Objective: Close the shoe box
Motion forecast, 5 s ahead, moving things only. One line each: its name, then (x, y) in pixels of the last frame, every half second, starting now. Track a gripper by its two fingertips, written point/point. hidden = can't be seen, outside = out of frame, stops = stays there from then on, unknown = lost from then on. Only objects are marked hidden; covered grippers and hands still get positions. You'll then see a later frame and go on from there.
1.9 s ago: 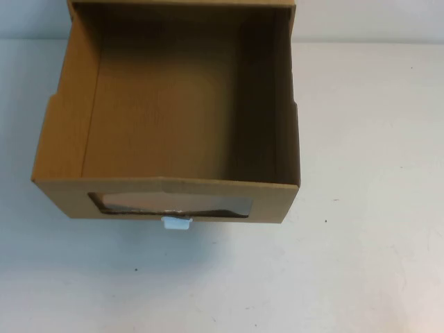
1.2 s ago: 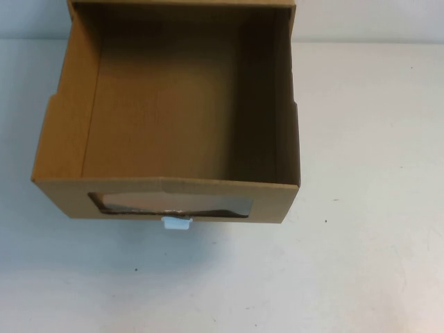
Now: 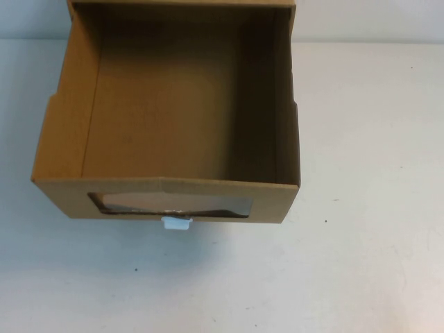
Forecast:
brown cardboard shoe box drawer: (171, 118) (171, 118) (171, 118) (171, 118) (171, 118) (171, 118) (171, 118) (171, 118) (171, 118) (171, 117) (175, 98)
black robot gripper: outside outside outside outside outside outside outside (341, 221)/(344, 239) (248, 228)/(255, 247) (197, 211)/(205, 229) (189, 162)/(196, 179)

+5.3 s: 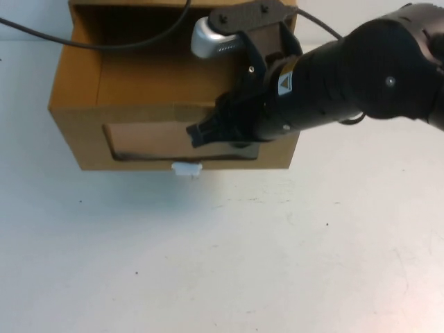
brown cardboard shoe box drawer: (178, 83) (182, 65) (183, 56) (184, 44) (186, 35) stops
black robot gripper: (188, 129)/(194, 146) (188, 81)/(193, 98) (188, 52)/(192, 69) (188, 29)/(192, 46) (187, 22)/(190, 39) (206, 10)/(207, 19) (304, 50)/(304, 63) (419, 130)/(418, 153) (425, 197)/(422, 216) (432, 264)/(426, 279) (436, 304)/(428, 316)

